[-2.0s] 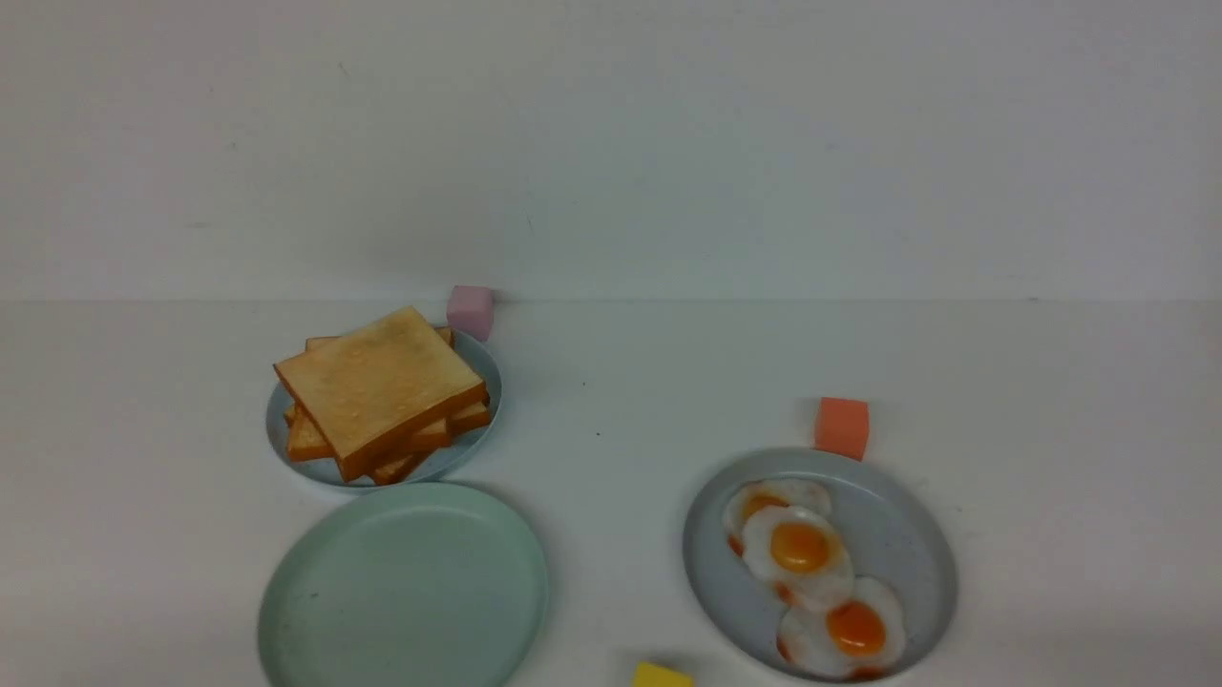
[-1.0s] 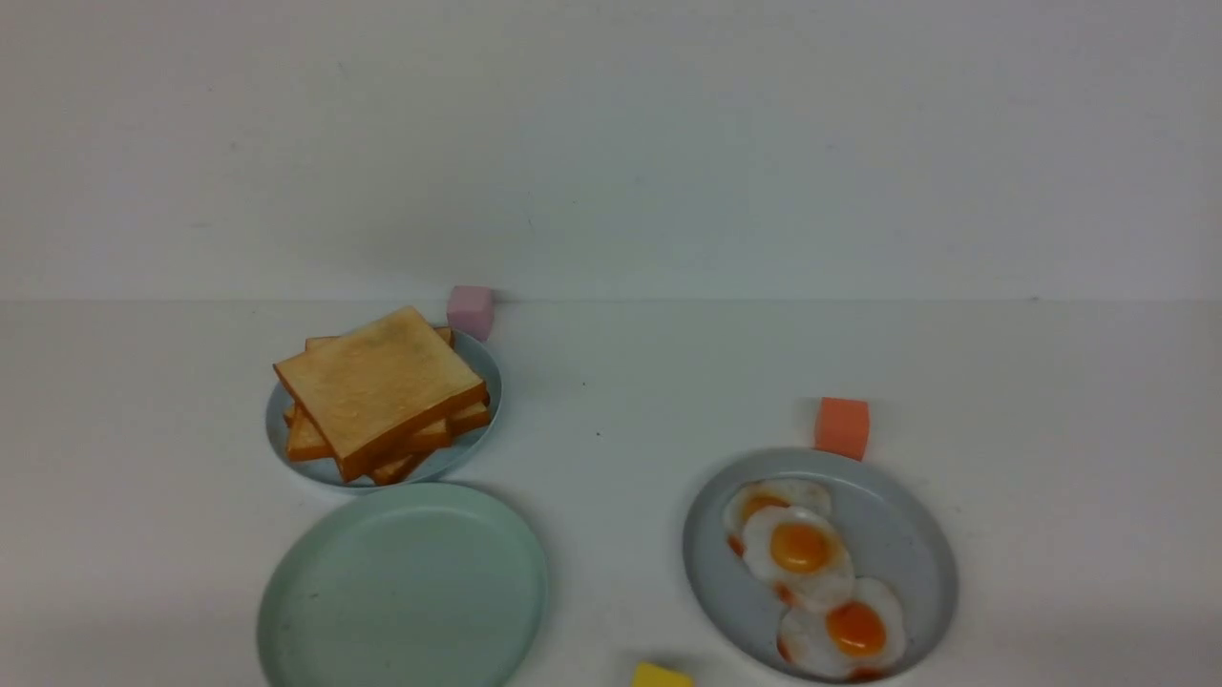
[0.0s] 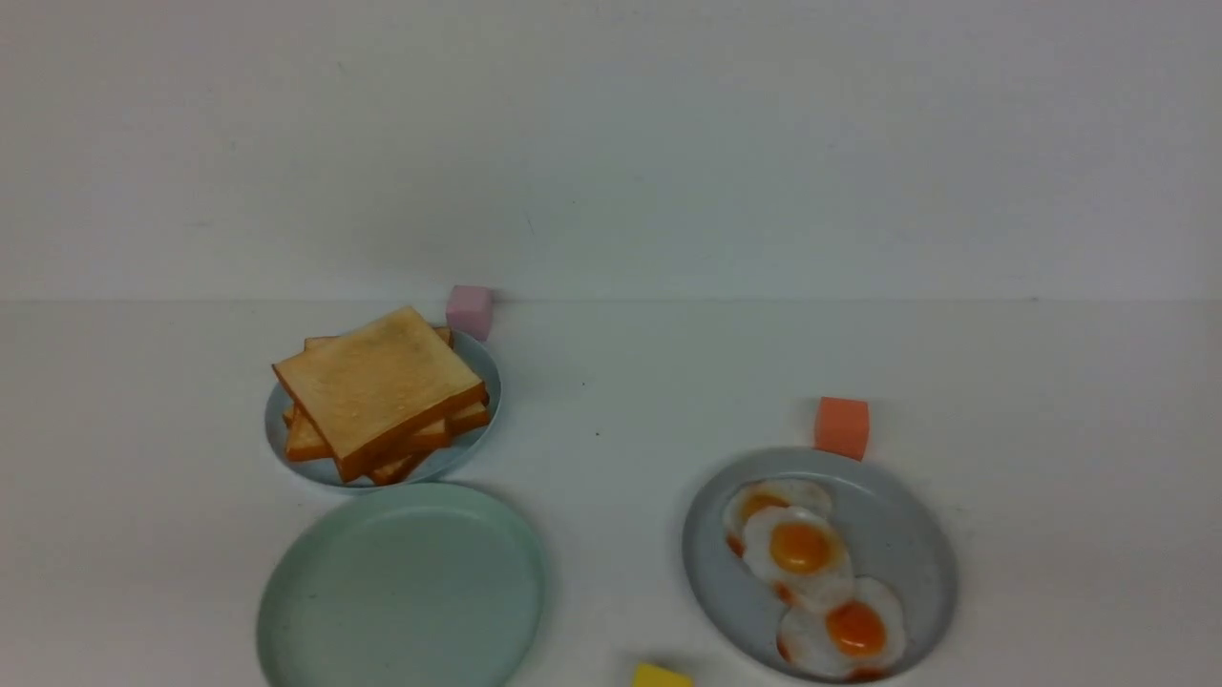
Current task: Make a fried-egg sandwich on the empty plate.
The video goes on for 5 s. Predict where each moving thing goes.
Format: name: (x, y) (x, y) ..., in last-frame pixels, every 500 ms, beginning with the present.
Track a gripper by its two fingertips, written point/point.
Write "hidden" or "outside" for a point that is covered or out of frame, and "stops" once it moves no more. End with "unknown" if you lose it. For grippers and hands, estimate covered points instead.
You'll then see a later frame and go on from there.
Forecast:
toast slice: (380, 389) (380, 389) (380, 389) (380, 389) (380, 389) (382, 412) (386, 468) (407, 563) (397, 574) (399, 591) (401, 595)
robot's left gripper: outside outside (169, 410)/(209, 385) (192, 336)/(223, 312) (245, 369)/(294, 325) (285, 374)/(316, 340) (259, 330)/(267, 323) (371, 445)/(378, 447) (365, 465)/(373, 468) (331, 421)/(375, 439) (331, 284)/(377, 320)
robot's right gripper: outside outside outside (1031, 551)/(1074, 552) (1004, 564)/(1047, 566) (1006, 568)/(1048, 570) (1023, 591)/(1067, 591) (1027, 578)/(1071, 576) (1028, 578)/(1071, 576) (1023, 575)/(1073, 573) (920, 485)/(975, 483)

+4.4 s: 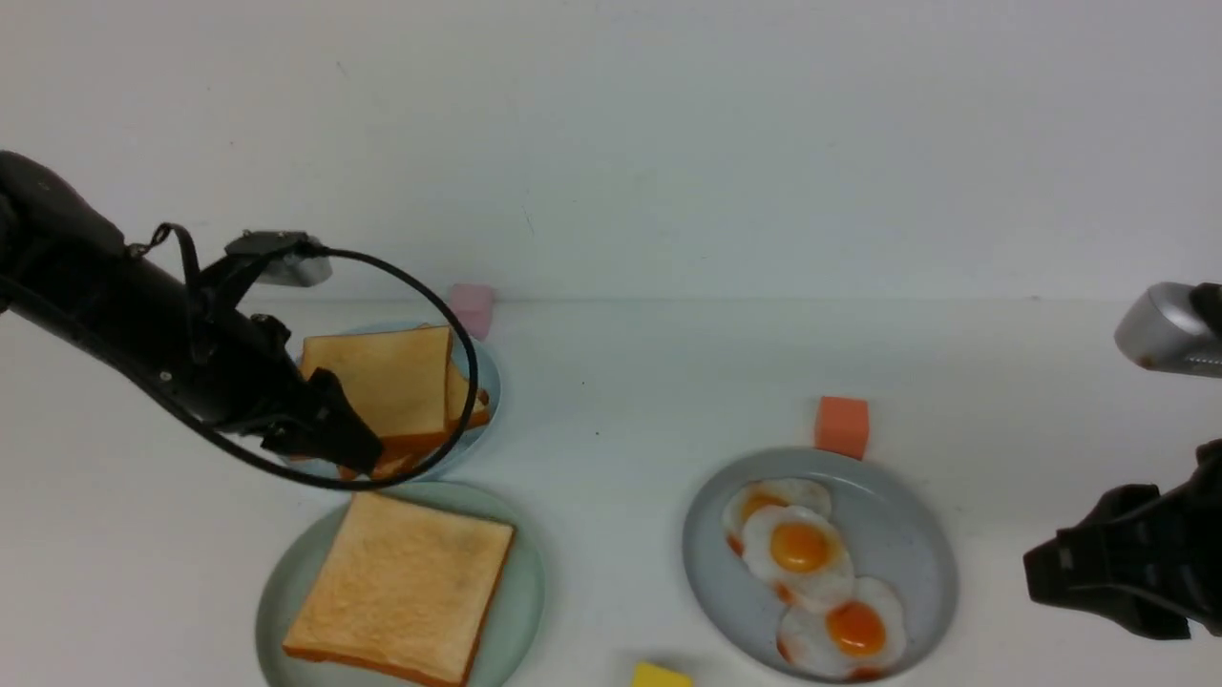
fried egg: (796, 557) (796, 557) (796, 557) (796, 557) (796, 557) (763, 502) (651, 448) (391, 543) (414, 586) stops
robot's left gripper: (341, 445)/(377, 459) (307, 294)/(357, 322) (430, 589)/(433, 592) (416, 652)/(416, 652) (414, 661)/(414, 661) (410, 659)/(410, 659) (244, 597)/(244, 597) (110, 665)/(110, 665) (121, 665)/(121, 665) (363, 517)/(363, 517) (276, 369)/(276, 369)
robot's right gripper: (1027, 578)/(1073, 576) (941, 488)/(997, 487) (896, 514)/(941, 517) (832, 493)/(862, 503) (812, 528)/(840, 539) (819, 539)/(826, 542) (671, 398)/(678, 397) (421, 518)/(430, 516) (445, 496)/(495, 482) (626, 281)/(697, 251) (711, 560)/(775, 504)

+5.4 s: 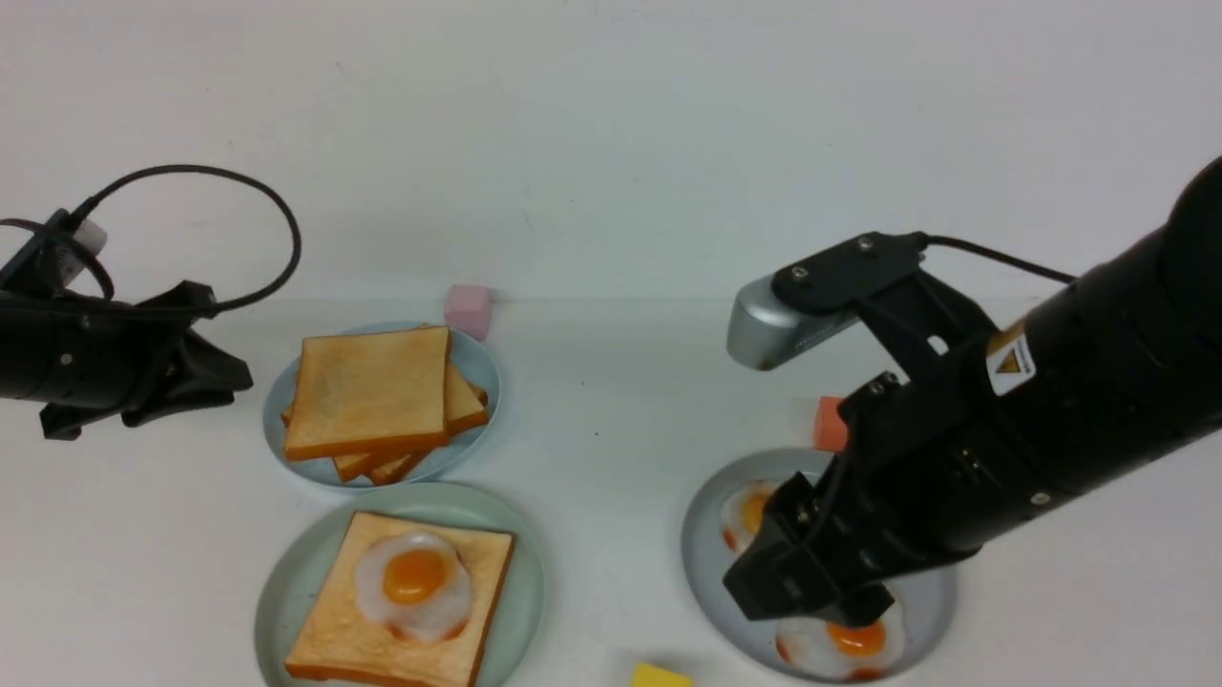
toast slice: (372, 393) (372, 393) (390, 390) (379, 415) (389, 556) (380, 554) (388, 566) stops
robot's left gripper: (235, 386)/(249, 374) (285, 442)/(323, 411) (317, 438)/(324, 432) (295, 482)/(300, 478) (284, 610)/(291, 606) (284, 599)/(291, 595) (299, 620)/(305, 615) (280, 626)/(309, 606) (203, 489)/(251, 458) (510, 680)/(510, 680) outside
robot's right gripper: (738, 596)/(802, 537) (733, 581)/(797, 523) (736, 579)/(795, 525) (739, 576)/(798, 522) (748, 573)/(806, 517) (748, 574)/(807, 518) (753, 572)/(811, 515) (754, 571)/(811, 515) (789, 531)/(808, 514) (978, 455)/(978, 455) (1156, 514)/(1157, 513)

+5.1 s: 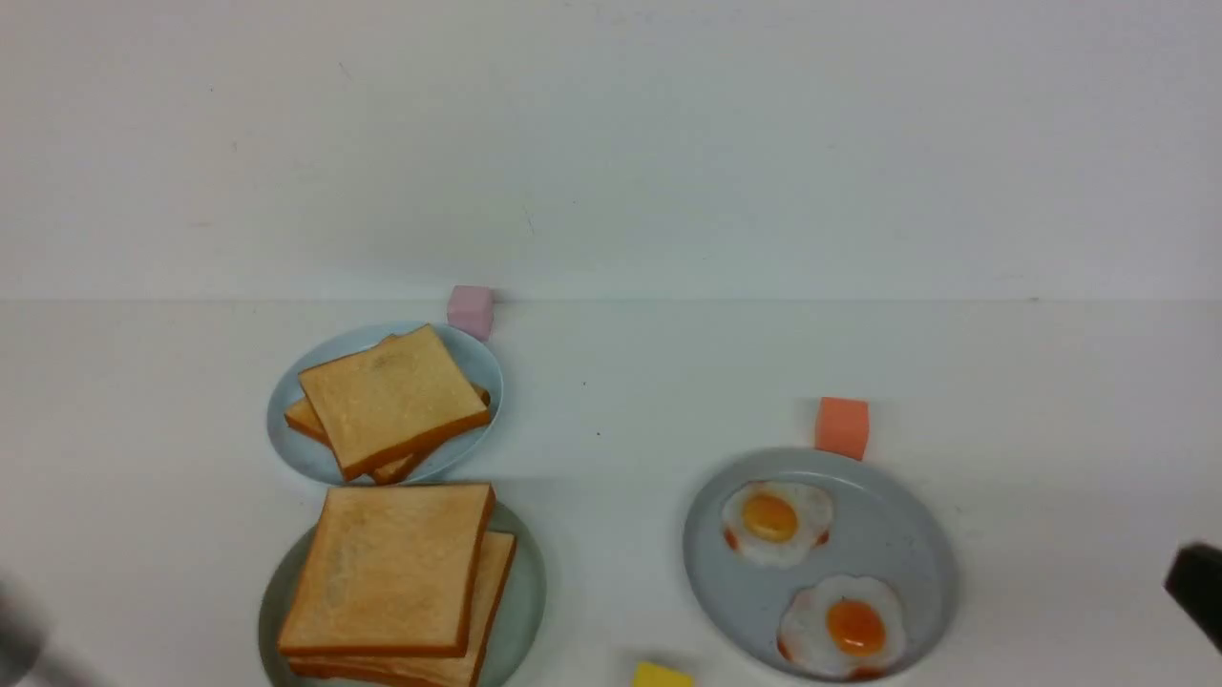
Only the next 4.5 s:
robot's left gripper: outside outside (14, 673)/(14, 673) outside outside stops
robot's right gripper: (1177, 566)/(1178, 565) outside outside outside outside outside outside outside stops

